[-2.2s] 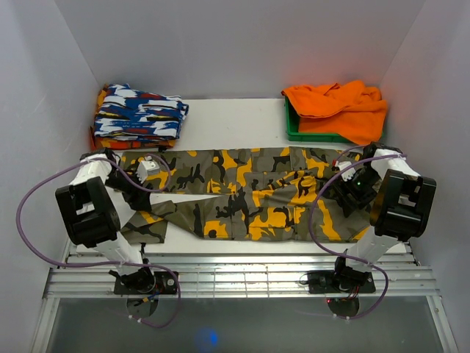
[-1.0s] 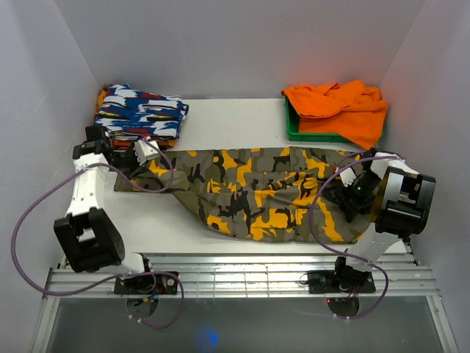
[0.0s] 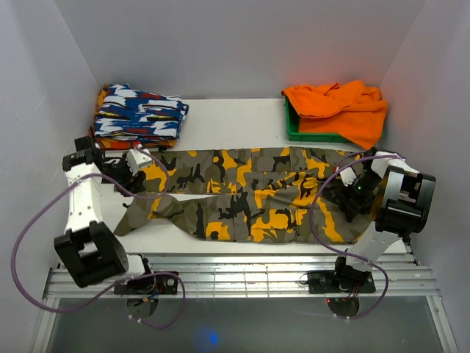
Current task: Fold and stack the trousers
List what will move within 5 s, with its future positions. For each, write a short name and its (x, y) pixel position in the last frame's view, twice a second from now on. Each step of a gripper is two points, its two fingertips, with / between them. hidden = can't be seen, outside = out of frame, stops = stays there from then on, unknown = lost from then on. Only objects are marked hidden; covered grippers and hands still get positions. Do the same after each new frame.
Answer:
camouflage trousers: (257, 195) (257, 195) (257, 195) (256, 195) (252, 196) (246, 201) (246, 201) (246, 201) (246, 201) (246, 201) (242, 205)
robot's left gripper: (140, 177)/(146, 189) (137, 180)/(145, 188) (139, 195)/(142, 198) (126, 163)/(126, 163) (113, 224)/(115, 227) (101, 199)/(110, 215) (134, 215)/(138, 221) (122, 209)/(126, 211) (122, 159)/(130, 164) (144, 169)/(150, 171) (122, 179)/(128, 181)
robot's right gripper: (349, 221)/(361, 214) (349, 221)/(361, 214) (349, 221)/(361, 214) (349, 221)/(361, 214) (349, 221)/(362, 214) (347, 218)/(360, 211) (346, 206)/(356, 202) (339, 220)/(347, 215) (332, 205)/(340, 199) (332, 187)/(341, 183) (322, 194)/(329, 191)

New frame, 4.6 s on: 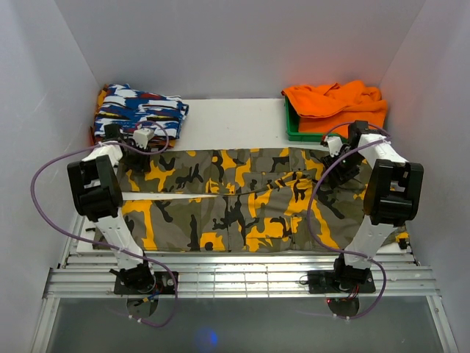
camouflage trousers: (246, 201) (241, 206) (236, 207) (236, 207) (236, 207) (236, 207) (236, 207) (238, 205) (239, 206) (240, 216) (241, 199)
robot's left gripper: (144, 169)/(150, 172) (121, 179)/(127, 181) (116, 164)/(133, 172) (119, 140)/(131, 146) (109, 148)/(120, 154) (113, 152)/(121, 160) (120, 160)/(123, 165) (120, 157)/(120, 157) (98, 184)/(98, 184) (118, 228)/(118, 228) (119, 195)/(119, 195)
robot's right gripper: (332, 187)/(340, 183) (321, 195)/(328, 191) (316, 182)/(332, 172) (348, 165)/(358, 156) (347, 166)/(353, 158) (349, 165)/(349, 165) (349, 164)/(349, 164) (352, 149)/(352, 149) (371, 176)/(371, 176) (361, 220)/(361, 220) (362, 193)/(362, 193)

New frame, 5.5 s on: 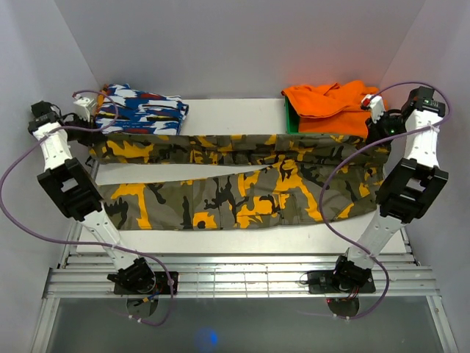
camouflage trousers: (243, 182) (243, 190) (242, 198) (241, 197) stops
robot's left gripper: (105, 139)/(105, 139) (96, 187)/(96, 187) (108, 211)/(108, 211) (95, 184)/(95, 184) (99, 219)/(104, 222) (79, 191)/(95, 204) (143, 178)/(155, 192) (152, 196)/(162, 206) (133, 196)/(143, 206) (142, 189)/(152, 202) (166, 191)/(174, 204)
robot's right gripper: (368, 143)/(368, 143) (369, 205)/(369, 205) (366, 213)/(366, 213) (371, 190)/(371, 190) (370, 209)/(371, 207) (377, 194)/(389, 181) (374, 179)/(392, 175) (363, 192)/(379, 190) (363, 186)/(382, 184) (357, 189)/(374, 189) (355, 189)/(373, 190)

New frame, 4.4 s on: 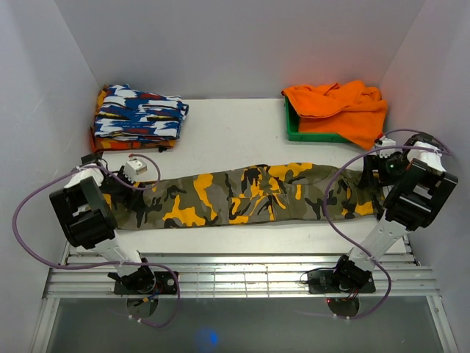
robot's left gripper: (134, 193)/(145, 205) (160, 185)/(169, 198) (171, 198)/(178, 209) (171, 201)/(177, 209) (171, 200)/(178, 210) (156, 175)/(169, 180) (128, 191)/(143, 191) (115, 179)/(120, 183) (171, 162)/(175, 169) (203, 167)/(209, 175) (107, 173)/(124, 170)
robot's right gripper: (360, 187)/(377, 186) (355, 189)/(372, 190) (361, 187)/(365, 187) (367, 177)/(368, 177) (357, 180)/(376, 180) (345, 160)/(363, 151) (316, 197)/(330, 188) (320, 196)/(330, 189) (315, 186)/(323, 180) (283, 153)/(291, 145) (252, 169)/(257, 159)

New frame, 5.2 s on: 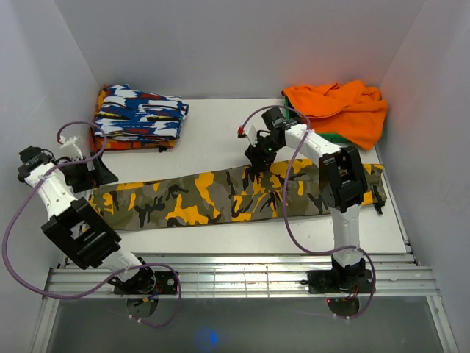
camouflage trousers: (239, 193) (246, 195) (256, 192) stops
robot's left gripper: (99, 184)/(117, 178) (97, 203)/(114, 194) (97, 218)/(115, 204) (110, 221)/(123, 204) (112, 211)/(122, 194) stops
robot's right gripper: (255, 172)/(259, 162) (270, 175)/(270, 175) (280, 172)/(280, 172) (280, 171)/(280, 171) (280, 172)/(280, 172) (280, 172)/(280, 172) (277, 166)/(282, 159) (274, 169)/(277, 166) (276, 168)/(276, 168) stops

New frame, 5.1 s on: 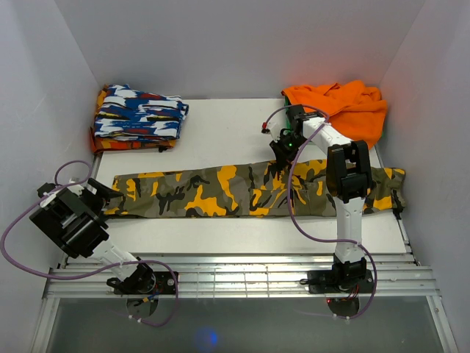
camouflage trousers: (258, 190) (258, 191) (257, 191) (257, 191) (257, 191) (257, 191) (257, 191) (257, 191) (257, 191) (255, 192) (241, 195)
robot's left gripper: (113, 214)/(121, 196) (113, 214)/(121, 196) (75, 184)/(95, 177) (131, 154)/(138, 161) (133, 177)/(136, 182) (131, 175)/(135, 182) (132, 177)/(134, 183) (133, 181)/(133, 181) (130, 172)/(130, 172) (128, 163)/(136, 172) (152, 152)/(166, 158)
robot's right gripper: (279, 168)/(279, 168) (279, 171)/(282, 167) (275, 165)/(286, 154) (279, 193)/(284, 187) (277, 201)/(283, 196) (277, 201)/(282, 196) (277, 201)/(282, 196) (277, 201)/(282, 196) (278, 201)/(282, 196) (275, 202)/(279, 197) (246, 207)/(251, 201)

